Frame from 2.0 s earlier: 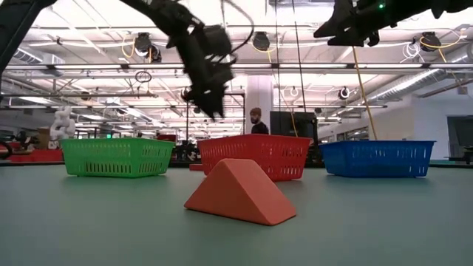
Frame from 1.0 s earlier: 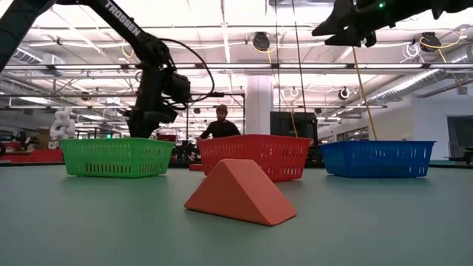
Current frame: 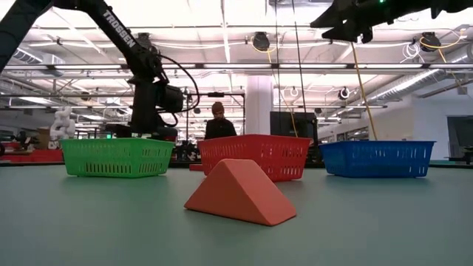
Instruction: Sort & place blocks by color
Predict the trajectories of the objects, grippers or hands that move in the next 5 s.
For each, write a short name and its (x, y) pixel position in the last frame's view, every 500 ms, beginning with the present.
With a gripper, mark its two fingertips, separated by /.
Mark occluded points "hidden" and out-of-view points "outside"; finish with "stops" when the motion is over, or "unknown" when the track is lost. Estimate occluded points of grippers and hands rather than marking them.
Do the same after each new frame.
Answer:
orange rectangular block: hidden hidden hidden (194, 124) (228, 103) hidden hidden hidden hidden hidden hidden
robot's left gripper: (129, 162)/(147, 164) (125, 168)/(140, 170) (132, 168)/(140, 168) (191, 132)/(196, 130) (228, 112)/(233, 107) (227, 111)/(235, 105) (219, 116)/(228, 112) (199, 124)/(203, 126) (200, 127)/(204, 127) (207, 146)/(209, 146) (204, 157)/(203, 158)
robot's right gripper: (312, 25)/(323, 34) (306, 25)/(318, 33) (300, 25)/(312, 33) (301, 25)/(313, 32) (301, 24)/(313, 32) (301, 24)/(313, 32) (301, 24)/(313, 32) (301, 24)/(313, 32) (292, 23)/(305, 32) (286, 22)/(300, 29) (286, 28)/(299, 34)

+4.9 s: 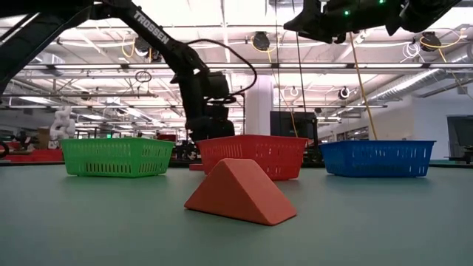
flat red block: (200, 168) (200, 168) (200, 168) (200, 168) (200, 168) (200, 168) (202, 168) (199, 167) (195, 132) (172, 101) (134, 118)
robot's left gripper: (206, 156)/(206, 157) (202, 161)/(199, 162) (199, 161)/(194, 164) (204, 160)/(197, 163) (204, 165)/(199, 167) (195, 171)/(190, 172) (204, 169)/(199, 171) (205, 169)/(202, 170) (190, 144)/(189, 145) (175, 90)/(177, 88) (126, 120)/(127, 119)
robot's right gripper: (286, 28)/(299, 34) (286, 28)/(299, 34) (286, 29)/(299, 35) (285, 35)/(298, 41) stops

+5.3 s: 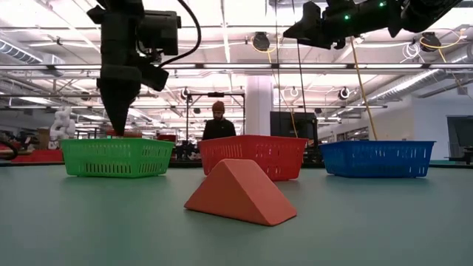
orange triangular block: (240, 194) (240, 194) (240, 194) (240, 194) (240, 194) (240, 194) (240, 194) (250, 202) (320, 204) (389, 195) (404, 191)
robot's left gripper: (120, 135)/(120, 134) (168, 102)/(173, 91) (192, 82)/(198, 76) (185, 88)/(193, 81) (160, 77)/(165, 68) (148, 89)/(153, 78) (147, 84)/(148, 69) (141, 96)/(141, 83) (139, 96)/(138, 82) stops
robot's right gripper: (285, 35)/(299, 40) (285, 31)/(298, 39) (273, 23)/(280, 38) (240, 27)/(248, 45) (196, 51)/(217, 71) (202, 86)/(226, 106) (193, 118)/(230, 147) (206, 196)/(241, 199) (306, 204)/(308, 195) (340, 199)/(336, 190) (321, 162)/(320, 161)

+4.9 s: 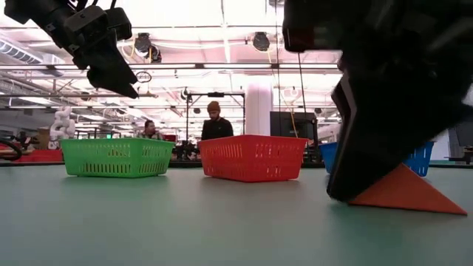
orange triangular block: (404, 191) (404, 191) (404, 191) (389, 182) (310, 93) (253, 65) hidden hidden hidden hidden hidden
robot's left gripper: (138, 96)/(137, 82) (137, 97)/(136, 83) (137, 96)/(134, 81) (137, 95)/(135, 81) (137, 95)/(135, 81) (139, 94)/(137, 81) (139, 94)/(137, 81) (165, 70)/(164, 55) (143, 53)/(139, 43) (120, 52)/(120, 52) (107, 57)/(107, 57)
robot's right gripper: (331, 183)/(330, 180) (331, 110)/(332, 121) (398, 191)/(394, 189) (374, 188)/(372, 186) (281, 54)/(286, 62) (246, 91)/(252, 93) (245, 117)/(257, 125) (257, 59)/(264, 65) (300, 40)/(300, 44) (332, 48)/(332, 48) (355, 65)/(355, 65)

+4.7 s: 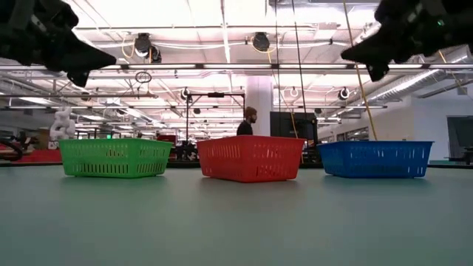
robot's left gripper: (116, 60)/(116, 60) (103, 58)/(103, 58) (109, 63)/(108, 62) (114, 65)/(114, 65) stops
robot's right gripper: (342, 52)/(342, 52) (365, 60)/(365, 60) (368, 77)/(368, 77) (365, 88)/(365, 88) stops

